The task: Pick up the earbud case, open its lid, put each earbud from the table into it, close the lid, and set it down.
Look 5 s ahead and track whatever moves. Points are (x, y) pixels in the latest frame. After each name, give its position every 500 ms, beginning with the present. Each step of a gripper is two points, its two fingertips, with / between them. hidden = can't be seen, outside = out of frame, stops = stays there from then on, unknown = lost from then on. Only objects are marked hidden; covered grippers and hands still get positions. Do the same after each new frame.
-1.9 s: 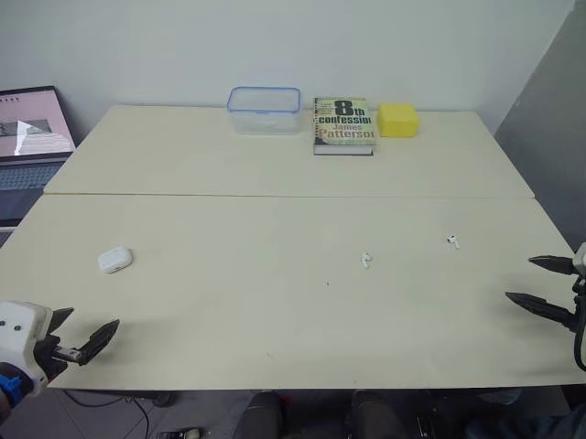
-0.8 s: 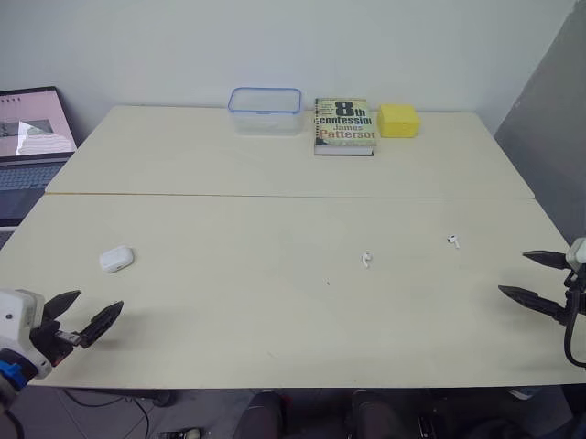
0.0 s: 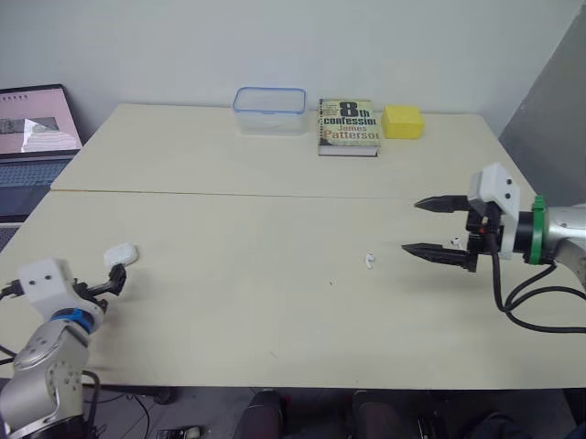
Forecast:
white earbud case: (121, 257) (120, 257) (119, 257) (186, 258) (269, 260) (320, 262) (324, 265) (324, 265) (354, 263) (362, 271) (362, 278)
left gripper: (73, 267)/(122, 265) (85, 262)/(131, 257) (97, 256)/(140, 249) (175, 250)/(206, 257) (269, 244)/(285, 270) (328, 241)/(334, 281) (332, 246)/(335, 287) (332, 246)/(336, 287) (307, 250)/(316, 291) (329, 247)/(336, 293) (351, 249)/(355, 297)
right gripper: (413, 205)/(401, 246) (394, 206)/(385, 249) (375, 207)/(369, 252) (359, 227)/(351, 264) (345, 251)/(333, 279) (331, 266)/(319, 285) (320, 267)/(311, 281) (318, 269)/(311, 279) (352, 263)/(345, 276) (362, 266)/(357, 283) (363, 269)/(357, 290)

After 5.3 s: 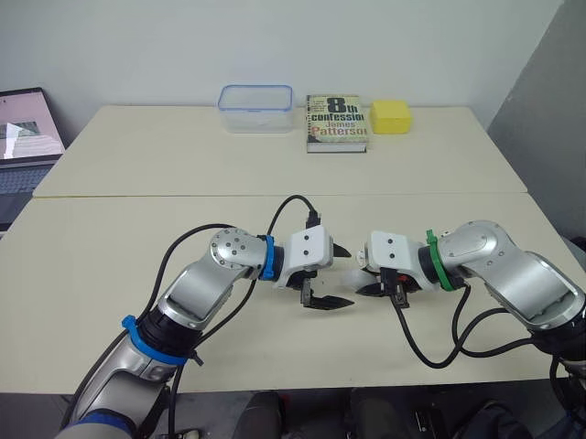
white earbud case: (360, 280) (356, 275) (353, 272) (355, 272) (356, 274) (355, 275) (350, 276) (341, 276) (331, 276) stops
left gripper: (352, 256)/(355, 303) (351, 264)/(354, 292) (343, 268)/(346, 293) (344, 259)/(347, 299) (347, 252)/(352, 296) (350, 260)/(354, 288) (346, 267)/(350, 284) (338, 269)/(342, 285) (330, 271)/(334, 286) stops
right gripper: (361, 270)/(354, 292) (357, 263)/(351, 286) (356, 261)/(351, 284) (358, 261)/(353, 283) (358, 262)/(353, 285) (358, 265)/(353, 287) (353, 260)/(350, 287) (344, 251)/(345, 287) (335, 242)/(340, 287) (338, 236)/(341, 280) (340, 229)/(341, 273)

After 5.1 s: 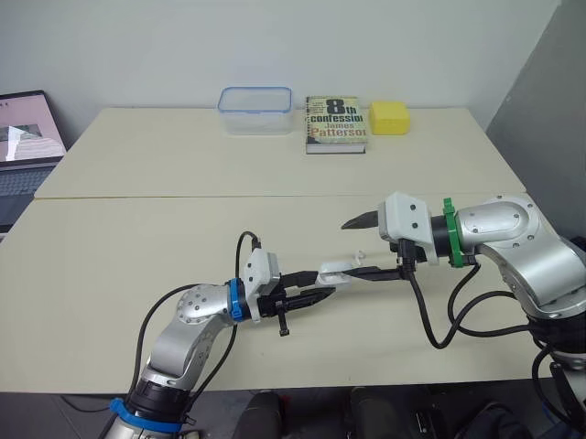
white earbud case: (335, 274) (327, 253) (237, 216) (247, 217) (256, 218) (261, 221) (264, 224) (267, 230) (272, 241) (276, 245) (275, 246)
white earbud: (361, 257) (361, 257) (367, 259) (366, 259) (365, 259) (365, 259) (365, 260) (394, 287) (457, 331) (460, 332) (465, 337)
left gripper: (331, 273)/(336, 289) (323, 254)/(331, 267) (231, 222)/(248, 225) (240, 223)/(257, 227) (249, 225)/(266, 228) (254, 227)/(271, 231) (257, 231)/(274, 234) (260, 236)/(277, 240) (266, 245)/(282, 251) (269, 250)/(285, 255) (269, 251)/(285, 256)
right gripper: (341, 228)/(342, 272) (346, 220)/(346, 263) (406, 226)/(396, 267) (417, 236)/(400, 274) (428, 246)/(405, 282) (413, 251)/(391, 278) (382, 253)/(365, 266) (392, 280)/(386, 290) (445, 327)/(451, 340) (448, 329)/(453, 341) (457, 318)/(464, 348)

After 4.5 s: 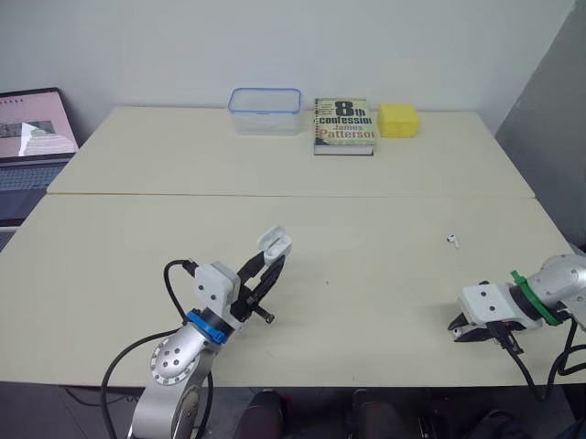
white earbud case: (276, 245) (275, 246) (276, 248) (277, 249) (277, 248) (277, 246) (284, 235) (291, 220) stops
white earbud: (460, 332) (465, 337) (469, 341) (470, 343) (471, 342) (469, 337) (408, 273) (331, 213) (295, 208) (291, 215) (292, 219)
left gripper: (269, 250)/(285, 255) (269, 251)/(285, 256) (270, 252)/(286, 258) (271, 254)/(287, 259) (272, 254)/(287, 258) (273, 251)/(288, 256) (279, 240)/(295, 246) (286, 226)/(303, 232) stops
right gripper: (448, 329)/(453, 341) (457, 318)/(464, 348) (457, 314)/(460, 353) (458, 318)/(459, 355) (464, 321)/(465, 355) (465, 328)/(466, 345) (407, 266)/(403, 279) (333, 208)/(324, 219) (297, 203)/(287, 213) (294, 210)/(283, 220) (295, 214)/(284, 224)

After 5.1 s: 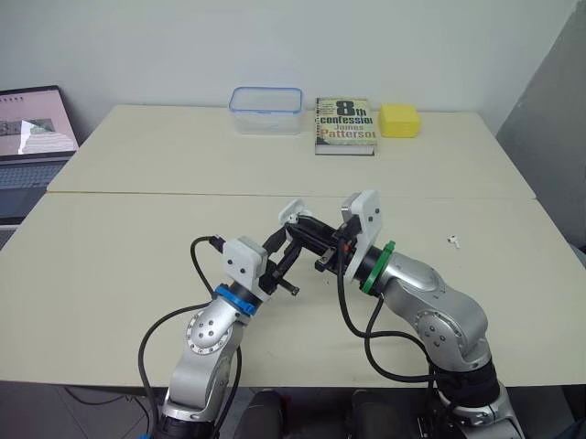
white earbud case: (295, 219) (295, 220) (295, 219) (296, 217) (299, 214) (298, 215) (298, 220) (297, 225) (296, 227) (296, 230) (298, 232)
white earbud: (292, 219) (293, 226) (293, 224) (294, 223) (298, 219) (296, 221) (296, 225) (296, 231) (295, 233) stops
white earbud: (454, 241) (454, 241) (454, 241) (453, 241) (453, 241) (455, 241) (452, 279) (451, 330) (463, 332) stops
left gripper: (290, 225)/(306, 232) (289, 226)/(306, 231) (289, 224)/(306, 229) (289, 223)/(307, 228) (293, 219)/(309, 224) (292, 221)/(309, 225) (292, 225)/(308, 230) (291, 231)/(308, 236) (291, 233)/(307, 238) stops
right gripper: (295, 215)/(285, 225) (306, 212)/(277, 241) (390, 224)/(356, 248) (474, 236)/(435, 254) (474, 233)/(439, 245) (461, 236)/(439, 242) (449, 275)/(439, 282) (443, 324)/(442, 337) (454, 319)/(456, 339) (460, 306)/(463, 344) (457, 313)/(457, 347)

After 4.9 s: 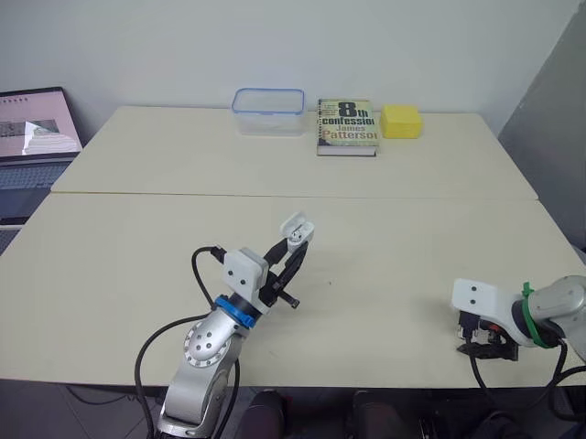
white earbud case: (298, 231) (298, 232) (298, 228) (300, 220) (300, 218) (301, 218) (301, 219) (301, 218) (342, 248) (365, 268) (373, 280)
white earbud: (296, 237) (296, 237) (297, 233) (298, 226) (299, 223) (299, 224) (299, 225) (299, 224) (336, 249) (356, 268) (364, 277)
white earbud: (465, 336) (463, 335) (419, 285) (346, 214) (315, 195) (312, 204) (309, 211) (309, 214) (352, 246) (375, 268) (384, 279)
left gripper: (292, 237)/(308, 241) (292, 237)/(308, 242) (293, 233)/(309, 238) (294, 226)/(311, 231) (295, 223)/(312, 229) (295, 224)/(312, 229) (296, 224)/(313, 230) (295, 223)/(312, 229) (337, 249)/(348, 261) (358, 267)/(367, 283) (366, 275)/(374, 295)
right gripper: (457, 311)/(457, 348) (457, 321)/(456, 343) (412, 278)/(410, 290) (342, 206)/(336, 218) (314, 187)/(306, 198) (311, 195)/(303, 207) (309, 203)/(302, 214) (332, 185)/(315, 211) (412, 174)/(390, 201) (402, 212)/(391, 225) (379, 248)/(376, 252)

